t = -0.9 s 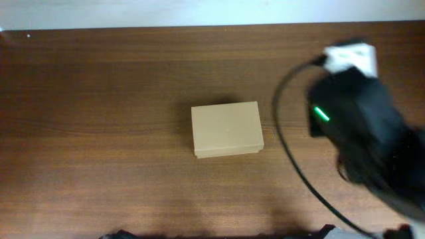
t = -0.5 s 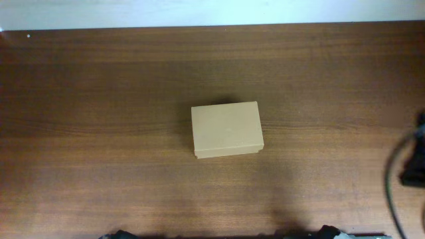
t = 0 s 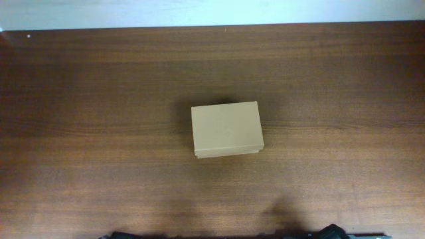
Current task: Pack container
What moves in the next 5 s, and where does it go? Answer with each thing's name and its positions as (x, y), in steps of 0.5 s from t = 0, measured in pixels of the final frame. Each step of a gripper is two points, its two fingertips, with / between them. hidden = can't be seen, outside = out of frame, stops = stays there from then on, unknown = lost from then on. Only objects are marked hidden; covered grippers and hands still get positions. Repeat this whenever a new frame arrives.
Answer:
robot's right gripper: outside outside (407, 197)/outside (407, 197)/outside outside (407, 132)/outside (354, 130)/(377, 144) (341, 133)/(364, 148) (345, 135)/(368, 152) (342, 137)/(365, 154) (342, 137)/(365, 154)

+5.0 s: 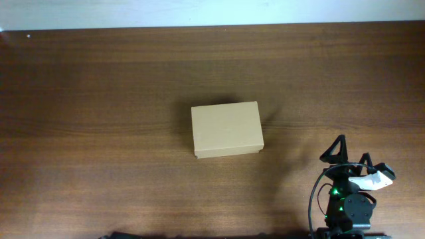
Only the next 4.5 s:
robot's left gripper: outside outside/(35, 217) (77, 168)/(99, 148) (95, 166)/(116, 147) (97, 167)/(119, 148) (91, 169)/(113, 149) stops

